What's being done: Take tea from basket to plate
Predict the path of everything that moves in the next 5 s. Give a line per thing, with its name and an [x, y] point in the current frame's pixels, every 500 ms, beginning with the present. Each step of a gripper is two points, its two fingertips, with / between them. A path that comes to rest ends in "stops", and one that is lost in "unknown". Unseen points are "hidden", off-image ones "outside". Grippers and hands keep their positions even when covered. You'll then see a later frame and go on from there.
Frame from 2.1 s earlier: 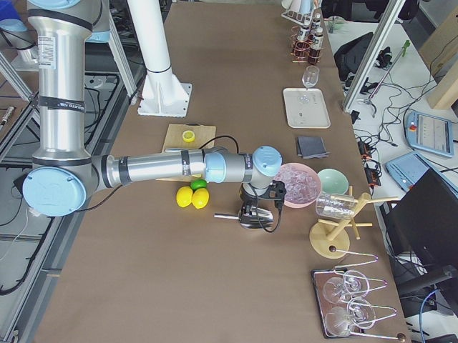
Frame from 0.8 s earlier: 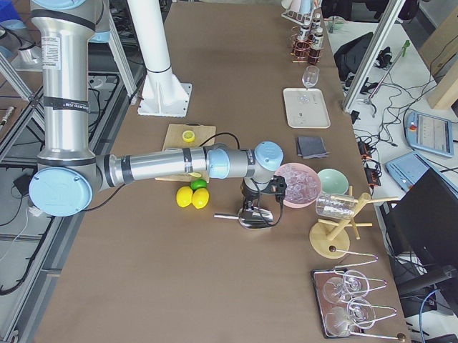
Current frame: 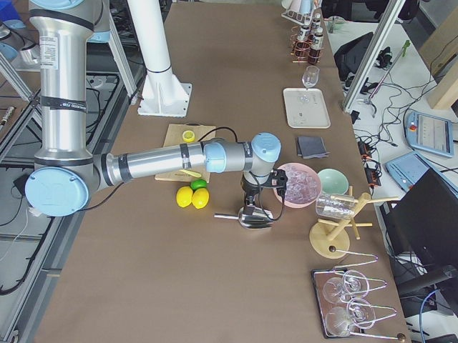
copper wire basket: [306, 40] [306, 40] [306, 40] [306, 40] [306, 40] [306, 40] [306, 40] [306, 40] [306, 40] [299, 33] [291, 28]
tea bottle with white cap: [316, 46] [316, 46] [316, 46] [316, 46] [316, 46] [316, 46] [316, 46] [316, 46] [316, 46] [309, 38] [302, 33]
tea bottle with white cap: [301, 40] [301, 40] [301, 40] [301, 40] [301, 40] [301, 40] [301, 40] [301, 40] [301, 40] [293, 31] [284, 25]
tea bottle with white cap: [313, 32] [313, 32] [313, 32] [313, 32] [313, 32] [313, 32] [313, 32] [313, 32] [313, 32] [305, 25] [296, 19]
robot's left gripper: outside outside outside/[290, 1] outside/[297, 1] outside outside/[308, 0] [323, 1]/[308, 4] [321, 3]/[308, 7] [316, 6]/[312, 7] outside outside
robot's right gripper: [246, 191]/[245, 212] [244, 196]/[244, 218] [245, 196]/[245, 218] [246, 194]/[246, 216] [246, 193]/[247, 214] [248, 188]/[250, 209] [247, 187]/[249, 209] [248, 184]/[250, 205] stops

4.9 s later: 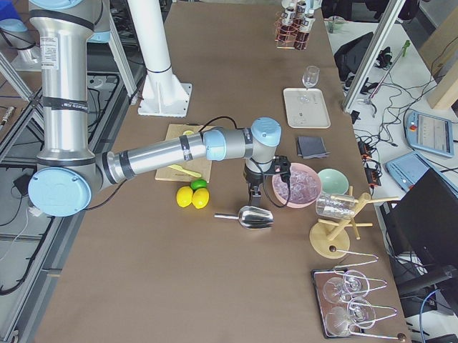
copper wire basket: [293, 26] [276, 34] [260, 43] [247, 53] [240, 69] [234, 85] stops
tea bottle with white cap: [304, 31] [288, 40] [271, 48] [257, 59] [251, 77] [244, 94] [241, 96] stops
tea bottle with white cap: [286, 24] [270, 31] [254, 38] [241, 49] [233, 66] [226, 82] stops
tea bottle with white cap: [298, 18] [283, 25] [268, 33] [256, 43] [249, 58] [242, 73] stops
robot's left gripper: outside outside outside [257, 20]/[253, 20] [248, 42]/[244, 43] [242, 51]/[237, 51] [239, 53]/[235, 54] stops
robot's right gripper: [249, 184]/[251, 205] [250, 182]/[252, 203] [249, 181]/[252, 202] [248, 178]/[250, 200] [246, 180]/[248, 201] [246, 177]/[247, 199] [253, 158]/[250, 179] [262, 120]/[254, 136] [265, 94]/[255, 107] [263, 75]/[253, 87] [252, 73]/[242, 84]

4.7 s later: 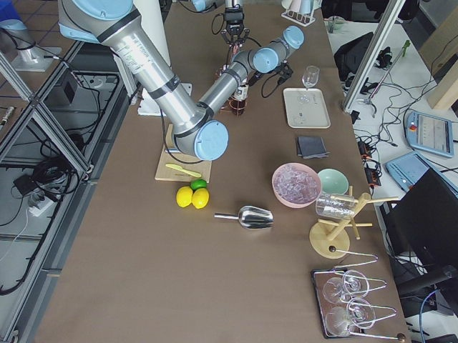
copper wire basket: [231, 87] [231, 87] [231, 87] [231, 87] [231, 87] [232, 86] [232, 85] [233, 83] [241, 68] [248, 52] [261, 37]
tea bottle with white cap: [240, 96] [240, 96] [240, 96] [240, 95] [241, 92] [248, 88] [258, 84] [269, 81] [281, 88] [294, 96] [304, 101]
tea bottle with white cap: [224, 84] [224, 84] [224, 84] [224, 84] [224, 84] [224, 84] [224, 82] [225, 80] [233, 64] [241, 48] [254, 32]
tea bottle with white cap: [241, 75] [241, 75] [241, 75] [241, 75] [241, 75] [241, 75] [241, 74] [242, 73] [248, 57] [255, 41] [266, 26]
robot's left gripper: [238, 54]/[234, 54] [238, 53]/[234, 54] [238, 53]/[234, 53] [238, 53]/[233, 54] [238, 53]/[234, 53] [238, 53]/[234, 53] [237, 50]/[232, 51] [236, 47]/[231, 48] [239, 37]/[234, 38] [249, 16]/[245, 17] outside
robot's right gripper: [259, 73]/[249, 84] [250, 74]/[240, 84] [245, 75]/[238, 84] [244, 78]/[239, 84] [244, 77]/[241, 81] [252, 69]/[248, 73] [262, 60]/[257, 65] [272, 63]/[268, 68] [292, 75]/[289, 80] [300, 81]/[298, 86] [306, 84]/[305, 89]

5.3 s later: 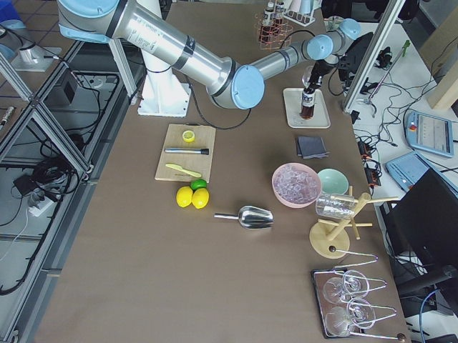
copper wire basket: [275, 27] [289, 18] [297, 23] [306, 27] [307, 32] stops
tea bottle with white cap: [268, 22] [280, 16] [289, 21] [299, 25] [300, 30] stops
tea bottle with white cap: [278, 18] [291, 12] [302, 16] [313, 20] [317, 24] [314, 28] [313, 29] stops
robot's left gripper: outside outside outside outside outside outside/[317, 0] outside/[317, 0] outside/[316, 0] outside/[314, 1] outside outside
robot's right gripper: [308, 85]/[308, 91] [308, 87]/[309, 92] [308, 87]/[309, 92] [307, 88]/[309, 95] [309, 82]/[312, 93] [297, 91]/[300, 105] [270, 119]/[271, 133] [251, 163]/[249, 180] [245, 193]/[245, 213] [248, 198]/[248, 219] [249, 199]/[247, 220]

